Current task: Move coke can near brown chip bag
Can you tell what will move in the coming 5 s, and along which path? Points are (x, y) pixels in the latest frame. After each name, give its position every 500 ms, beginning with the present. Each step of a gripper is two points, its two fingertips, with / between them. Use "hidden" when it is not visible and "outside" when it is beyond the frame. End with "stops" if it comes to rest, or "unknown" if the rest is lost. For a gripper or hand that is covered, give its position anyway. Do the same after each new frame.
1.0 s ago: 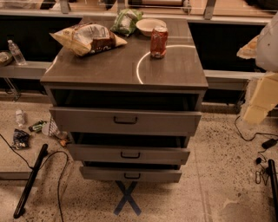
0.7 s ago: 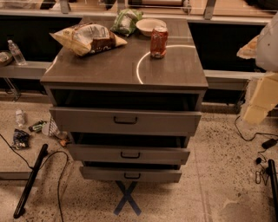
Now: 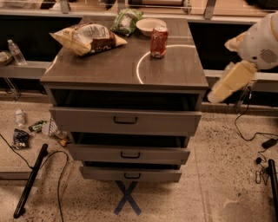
red coke can: (159, 42) (159, 42) (159, 42) (159, 42) (159, 42) (159, 42) (160, 41) (153, 34) (140, 29) (129, 29) (124, 31)
robot gripper with yellow fingers: (212, 99)/(213, 88) (192, 79)/(197, 71) (187, 75)/(192, 66) (172, 63)/(179, 53) (158, 52)/(166, 39) (152, 48)/(158, 38) (151, 44)/(155, 37) (145, 37)/(149, 31) (131, 33)/(135, 26) (121, 32)/(125, 26) (115, 35)/(119, 27)

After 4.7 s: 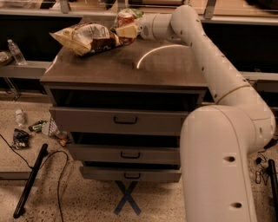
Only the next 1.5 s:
red coke can: (126, 29) (123, 32) (120, 34) (118, 36)
robot gripper with yellow fingers: (117, 32)/(121, 26) (115, 36)/(119, 27) (112, 41)/(116, 29) (110, 44)/(114, 30)

